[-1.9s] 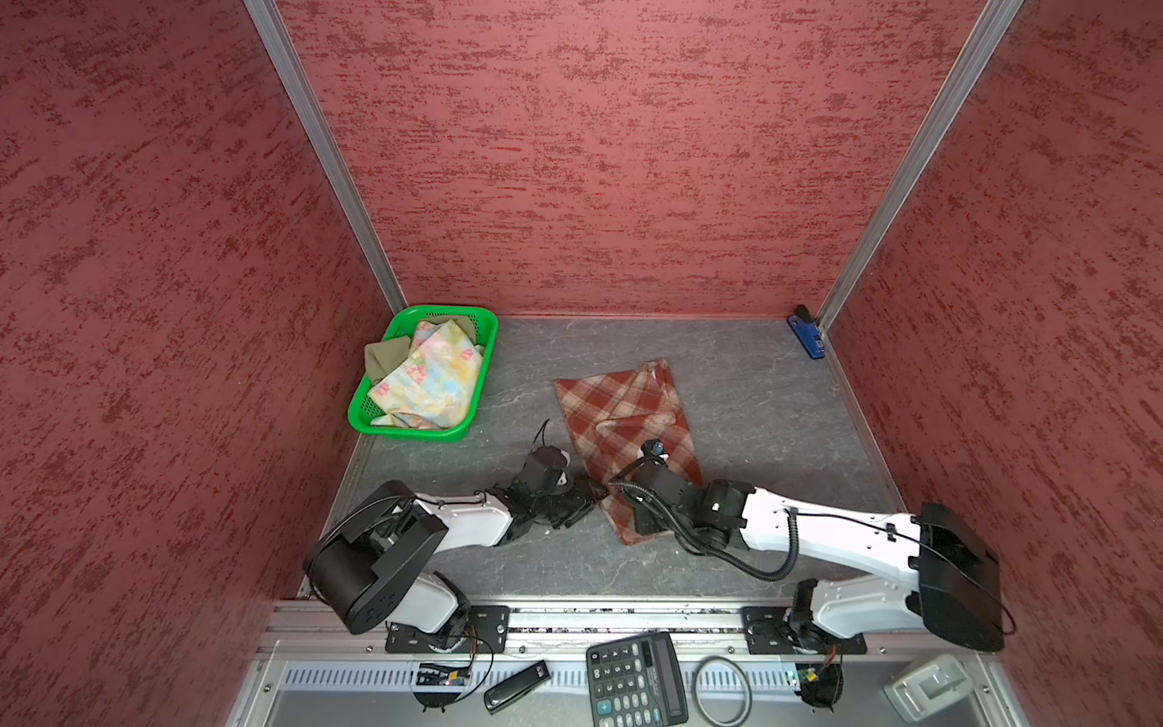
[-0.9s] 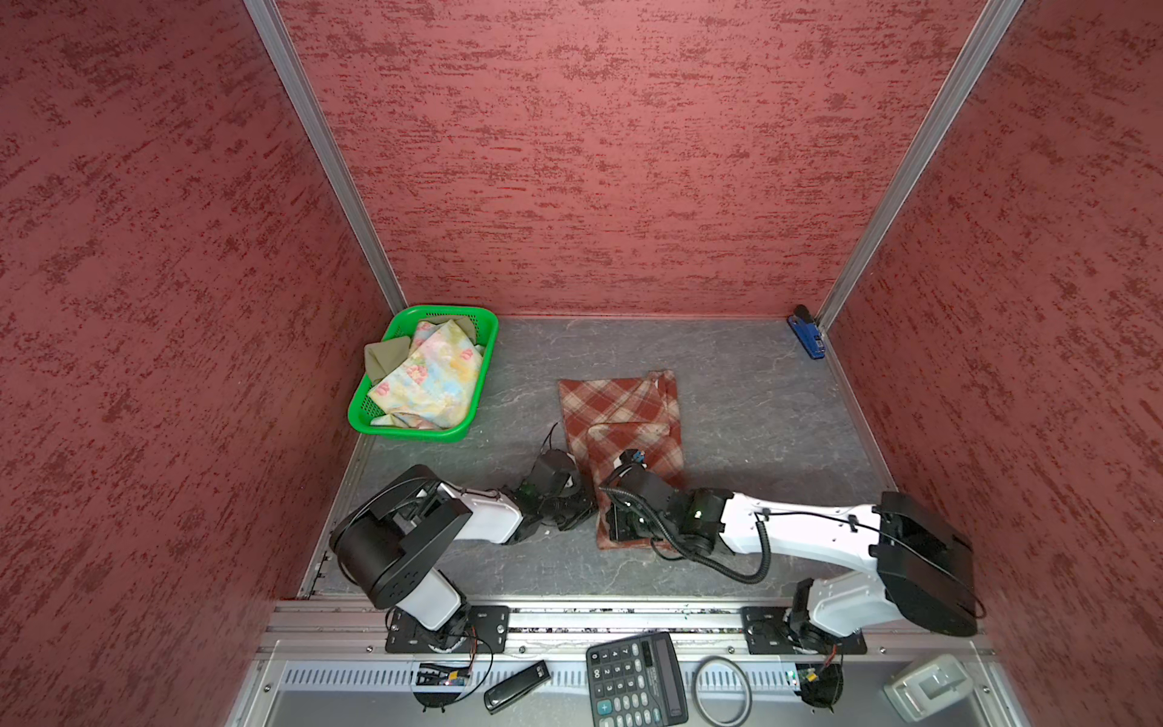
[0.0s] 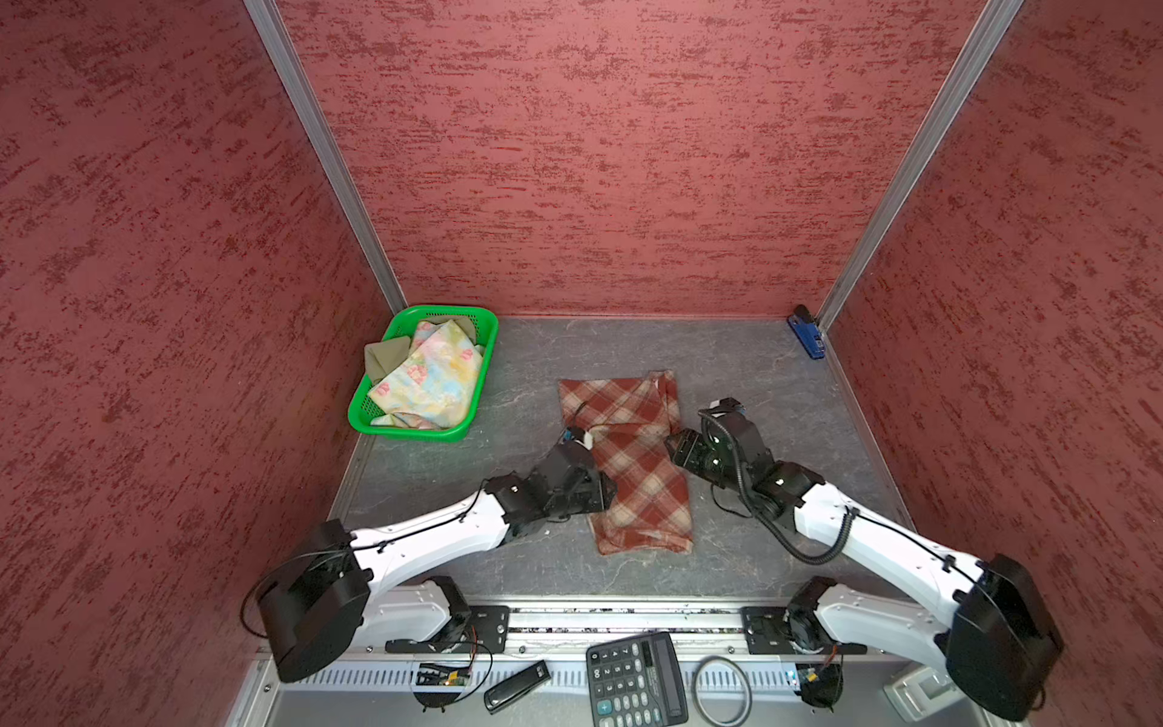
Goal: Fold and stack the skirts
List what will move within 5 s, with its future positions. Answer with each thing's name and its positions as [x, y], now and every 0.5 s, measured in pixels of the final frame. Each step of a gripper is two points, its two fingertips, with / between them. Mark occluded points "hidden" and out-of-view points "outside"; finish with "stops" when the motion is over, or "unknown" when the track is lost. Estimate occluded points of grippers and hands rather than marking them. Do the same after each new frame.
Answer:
red plaid skirt: [631, 456] [631, 456] [643, 461] [651, 463] [651, 463] [651, 463] [651, 463] [649, 462] [641, 462] [621, 451] [607, 427]
robot's left gripper: [600, 490]/[616, 488] [625, 519]/[628, 519] [689, 523]/[700, 524] [636, 446]/[662, 448] [646, 436]/[664, 451] [664, 424]/[676, 437] [657, 407]/[658, 408] [607, 375]/[608, 375] [571, 401]/[572, 400] [546, 418]/[547, 418] [531, 452]/[548, 440]
robot's right gripper: [664, 442]/[687, 454] [666, 450]/[685, 460] [670, 381]/[685, 389] [710, 371]/[734, 383] [717, 433]/[741, 446] [718, 440]/[742, 454] [719, 445]/[744, 457] [669, 481]/[698, 481] [658, 504]/[691, 500] [649, 449]/[680, 451] [631, 381]/[659, 385]

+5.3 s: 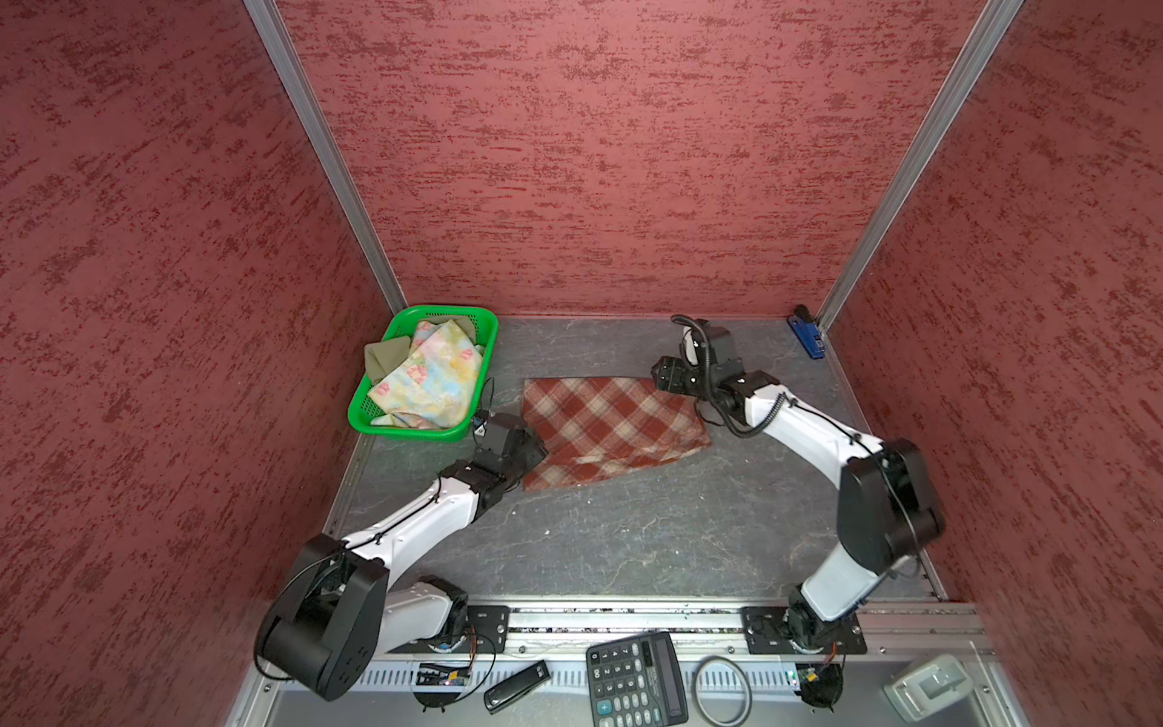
robot's left gripper: [520, 459]/[541, 440] [512, 471]/[529, 451] [522, 452]/[525, 449] [528, 445]/[528, 444] [535, 413]/[537, 413] [536, 418]/[537, 417] [529, 404]/[530, 403] [528, 393]/[529, 393] [528, 472]/[529, 471] [520, 470]/[542, 456] [536, 426]/[574, 419]
robot's right gripper: [652, 371]/[682, 376] [678, 412]/[708, 421] [686, 435]/[713, 445] [689, 419]/[709, 428] [685, 421]/[704, 428] [690, 434]/[698, 437] [696, 392]/[697, 392] [713, 369]/[714, 369] [719, 449]/[720, 450] [713, 445]/[734, 454] [708, 425]/[736, 436]

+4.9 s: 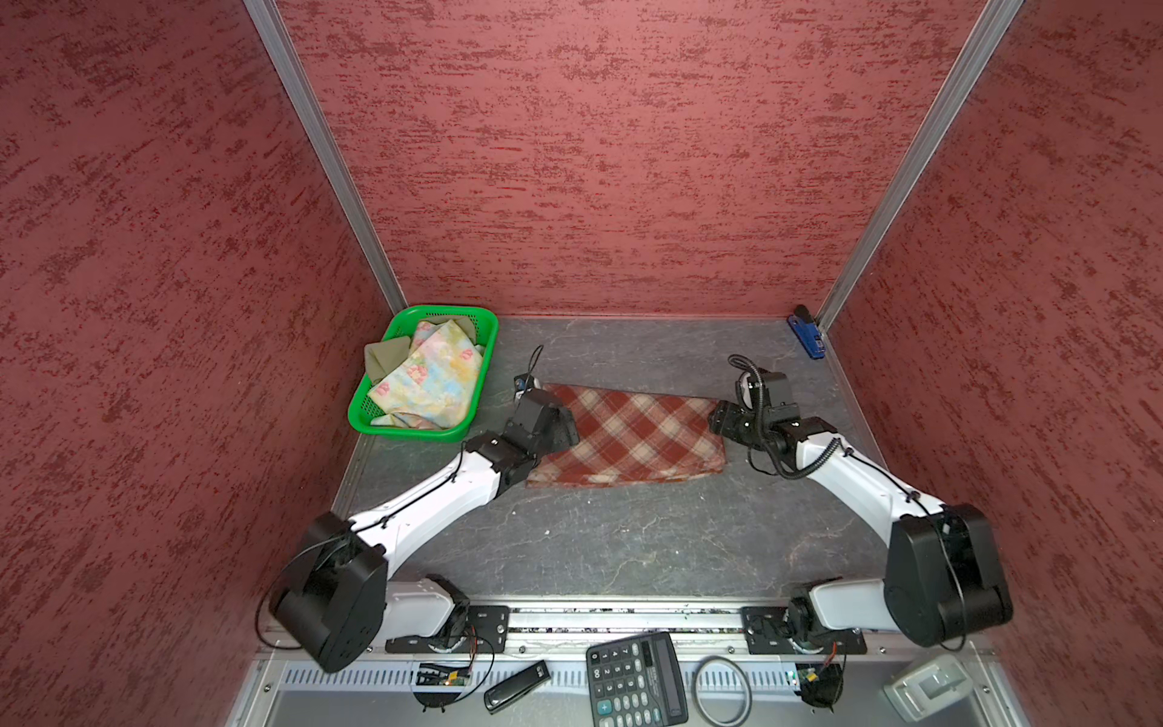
red plaid skirt: [627, 434] [626, 436] [631, 436] [640, 436] [649, 436] [653, 436] [650, 441] [640, 448] stops
robot's left gripper: [533, 430]/[571, 420] [534, 441]/[569, 438] [520, 438]/[551, 433] [544, 423]/[552, 421] [586, 424]/[588, 424] [611, 428]/[613, 427] [601, 432]/[603, 432] [593, 435]/[597, 434] stops
robot's right gripper: [710, 417]/[737, 427] [707, 439]/[735, 452] [700, 428]/[720, 439] [702, 429]/[709, 432] [724, 427]/[728, 429] [732, 395]/[736, 397] [680, 393]/[685, 394] [627, 409]/[648, 410] [622, 391]/[650, 394] [613, 432]/[642, 430] [627, 439]/[629, 439]

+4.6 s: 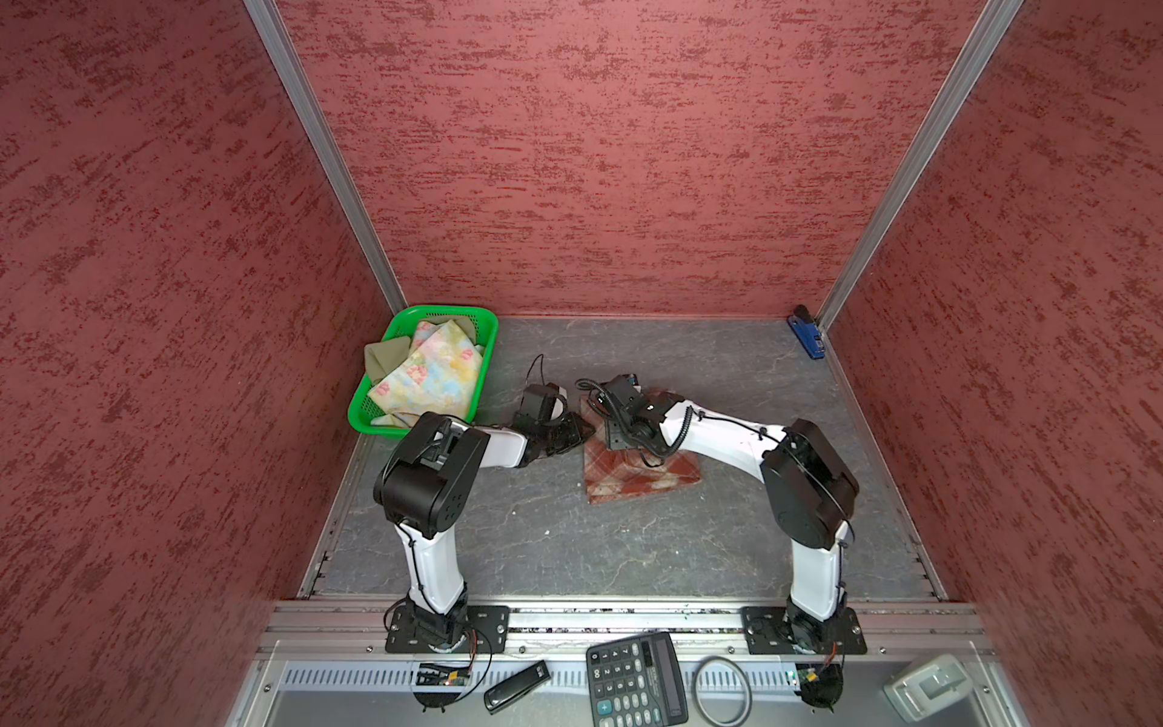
red plaid skirt: [640, 447] [640, 447] [639, 446] [637, 446] [635, 447] [632, 447] [634, 446] [628, 442] [622, 432] [623, 425] [637, 407]
robot's left gripper: [584, 436]/[593, 431] [587, 435]/[591, 433] [591, 434]/[593, 433] [591, 433]/[593, 432] [591, 433]/[593, 432] [572, 433]/[585, 426] [566, 433]/[585, 428] [596, 444]/[612, 444] [594, 427]/[607, 425] [595, 425]/[607, 423] [584, 417]/[614, 411]
robot's right gripper: [614, 435]/[642, 433] [627, 438]/[628, 438] [630, 419]/[632, 419] [620, 424]/[622, 424] [602, 444]/[603, 444] [585, 444]/[610, 448] [661, 389]/[687, 402] [670, 403]/[697, 417] [650, 399]/[671, 410] [648, 400]/[650, 401] [662, 383]/[664, 384]

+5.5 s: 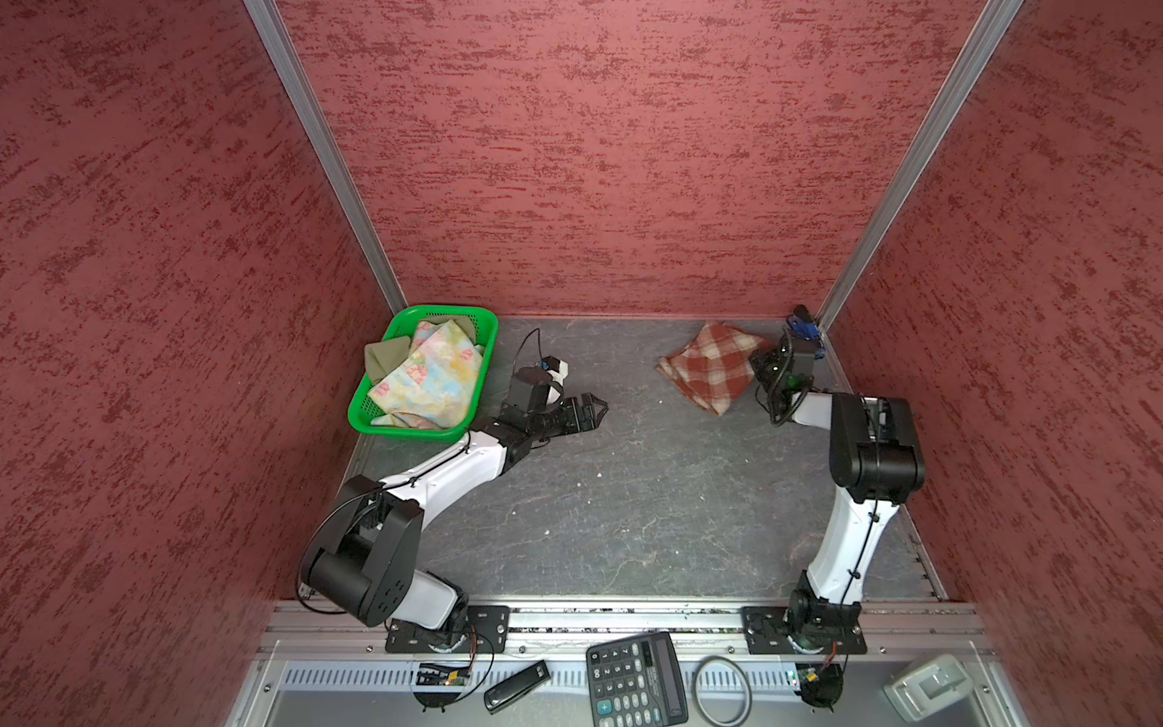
red plaid skirt: [716, 363] [738, 353] [725, 354] stops
pastel floral skirt: [429, 378] [429, 378] [429, 378] [429, 378] [429, 378] [429, 378] [429, 378] [432, 378] [433, 378] [438, 367] [516, 322]
robot's left gripper: [574, 413]/[607, 407] [568, 416]/[602, 409] [566, 415]/[599, 407] [561, 414]/[594, 405] [557, 417]/[591, 407] [545, 407]/[581, 394] [468, 372]/[509, 350] [422, 381]/[454, 355] [441, 361]/[442, 360] [436, 296]/[437, 296] [511, 250]/[511, 250]
robot's right gripper: [757, 351]/[758, 354] [783, 349]/[783, 351] [772, 363]/[772, 366] [770, 363]/[769, 366] [764, 359]/[764, 362] [773, 353]/[769, 390] [748, 354]/[769, 383] [602, 398]/[633, 388] [606, 393]/[638, 382] [641, 380]/[672, 376] [691, 356]/[723, 362]

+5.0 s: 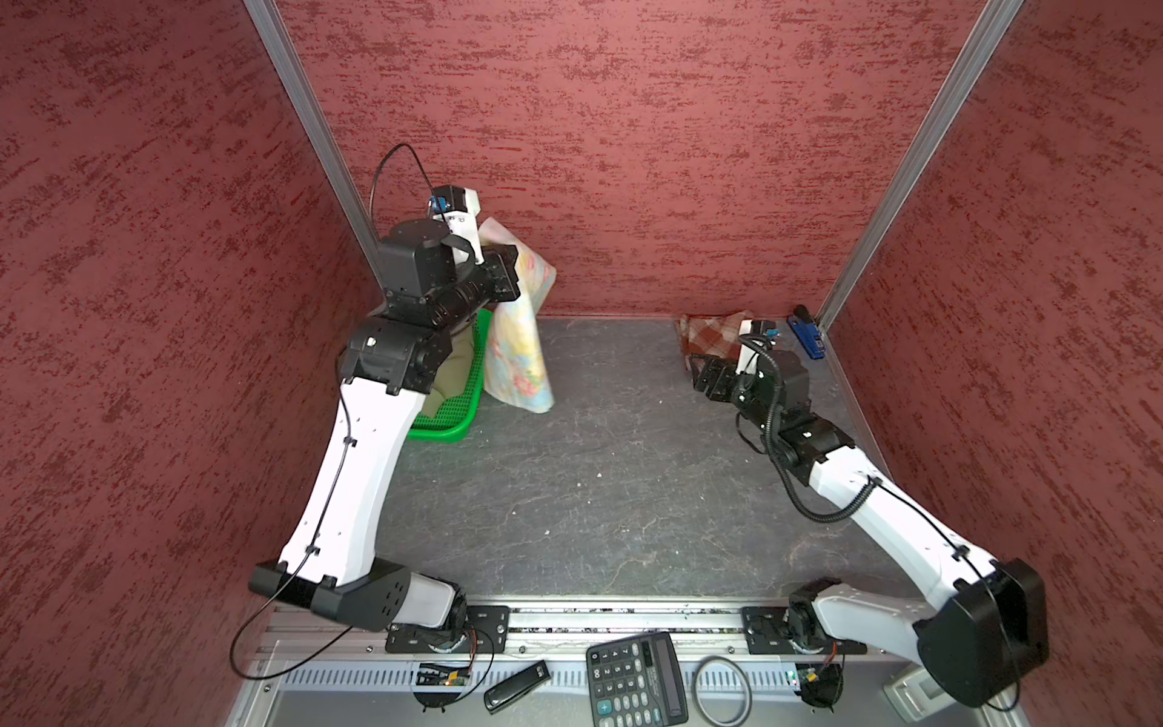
pastel floral skirt: [516, 322] [578, 431] [603, 474] [603, 474] [602, 473] [600, 471] [598, 468] stops
robot's left gripper: [511, 250]/[511, 250] [545, 329]/[560, 327] [535, 392]/[573, 384] [542, 457]/[578, 450] [531, 418]/[566, 407] [527, 413]/[561, 401] [539, 384]/[571, 373] [556, 396]/[556, 396] [564, 362]/[565, 362] [567, 367]/[568, 367] [570, 369]/[571, 369]
robot's right gripper: [691, 356]/[723, 362] [713, 353]/[750, 362] [697, 394]/[733, 400] [664, 441]/[699, 440] [645, 492]/[676, 486] [656, 459]/[656, 459] [662, 441]/[663, 441] [664, 453]/[665, 453] [657, 481]/[683, 475] [655, 487]/[681, 490] [652, 473]/[662, 478]

